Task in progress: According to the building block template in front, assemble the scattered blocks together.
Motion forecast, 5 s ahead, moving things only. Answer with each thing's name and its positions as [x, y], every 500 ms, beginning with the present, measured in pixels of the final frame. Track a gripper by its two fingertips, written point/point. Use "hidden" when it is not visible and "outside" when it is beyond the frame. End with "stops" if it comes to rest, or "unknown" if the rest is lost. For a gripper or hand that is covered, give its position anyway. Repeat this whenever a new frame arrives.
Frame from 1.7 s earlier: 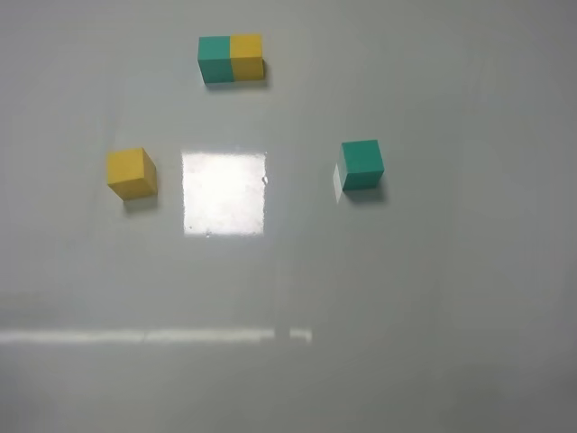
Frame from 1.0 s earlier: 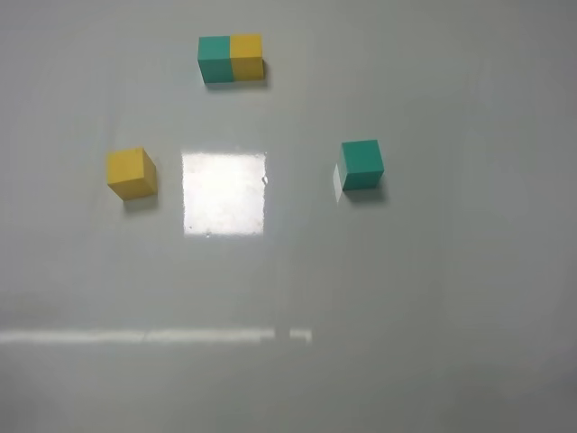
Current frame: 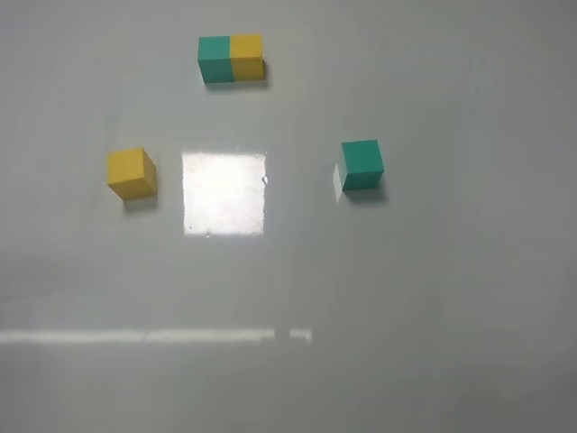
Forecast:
teal cube: [362, 165] [362, 165] [362, 165] [362, 165] [362, 165] [362, 165] [362, 165] [362, 165] [362, 165] [362, 165] [341, 132]
black robot gripper: outside outside outside outside [334, 170]/[328, 114] [344, 170]/[338, 115] [360, 173]/[353, 121] [371, 181]/[363, 133] [377, 186]/[370, 144] [378, 186]/[371, 151] [359, 157]/[352, 121]

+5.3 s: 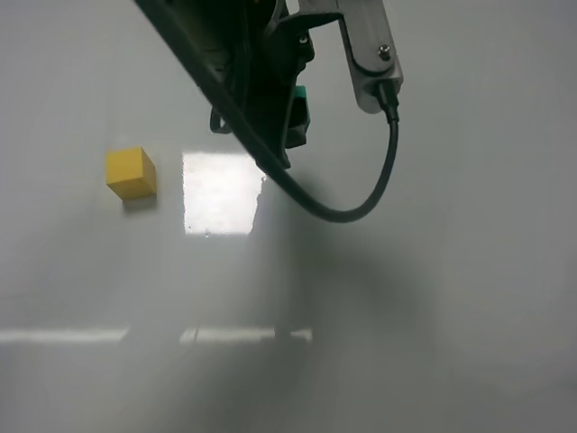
teal cube: [285, 115] [171, 85] [41, 155] [31, 172] [77, 172] [102, 175] [106, 176] [108, 179] stops
yellow cube: [132, 173] [132, 173] [132, 173] [132, 173] [134, 173] [141, 171] [145, 171] stops
black robot gripper: [303, 143]/[298, 104] [193, 113]/[189, 74] [55, 178]/[48, 141] [53, 195]/[46, 159] [100, 193]/[93, 157] [123, 193]/[116, 157] [128, 194]/[120, 158] [131, 198]/[122, 160] [132, 204]/[123, 160] [131, 216]/[120, 154] [135, 218]/[121, 147]

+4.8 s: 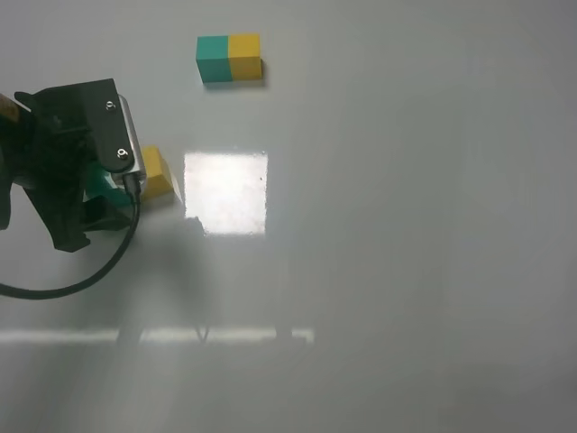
teal cube: [109, 181] [110, 184] [112, 186] [143, 177] [176, 167] [185, 166] [182, 168] stops
yellow cube: [147, 172] [147, 173] [148, 174] [180, 170] [214, 166] [223, 165] [220, 167] stops
black robot gripper: [130, 222]/[117, 150] [140, 214]/[126, 144] [151, 204]/[137, 140] [179, 194]/[171, 146] [208, 186]/[206, 149] [219, 183]/[218, 143] [221, 181]/[220, 131] [219, 176]/[217, 116] outside outside outside

